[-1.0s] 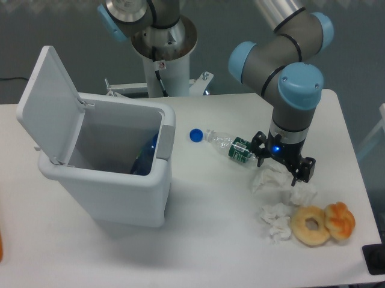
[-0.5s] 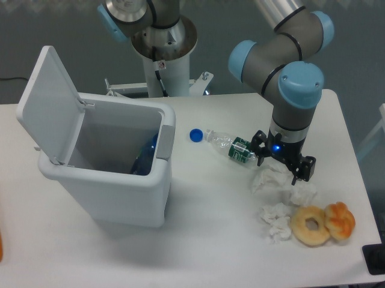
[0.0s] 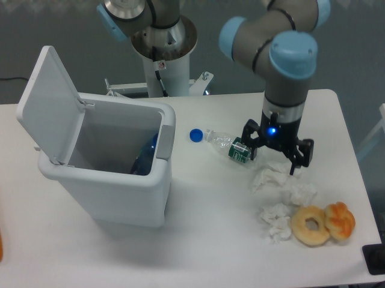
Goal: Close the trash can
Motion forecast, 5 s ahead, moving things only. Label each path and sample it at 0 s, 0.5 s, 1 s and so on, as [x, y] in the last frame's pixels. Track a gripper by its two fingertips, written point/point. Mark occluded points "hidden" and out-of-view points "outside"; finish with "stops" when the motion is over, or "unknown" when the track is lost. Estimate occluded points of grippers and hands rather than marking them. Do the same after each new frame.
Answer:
white trash can lid: [51, 105] [51, 105] [51, 105] [51, 105] [51, 105] [51, 105] [51, 106] [55, 112] [62, 114] [69, 116] [80, 120]
gripper: [290, 173]/[255, 158] [276, 151]/[230, 147] [204, 120]/[151, 115] [116, 88]/[56, 70] [72, 84]/[11, 61] [71, 88]/[12, 66] [73, 94]/[19, 77] [90, 108]/[37, 96] [98, 107]/[45, 97] [118, 108]/[65, 100] [137, 115]/[85, 108]

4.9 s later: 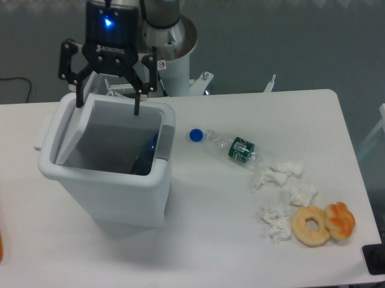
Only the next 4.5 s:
white trash can lid: [77, 118] [92, 127] [100, 131] [103, 134] [104, 135] [105, 136] [105, 137] [105, 137] [106, 138] [109, 140]
gripper: [133, 113]/[81, 106] [159, 128]/[110, 123] [174, 135]/[127, 131] [178, 138]/[133, 134] [184, 139]/[139, 135] [186, 145]/[142, 141] [187, 147]/[144, 143] [188, 146]/[144, 142] [189, 147]/[145, 143] [191, 149]/[148, 146]

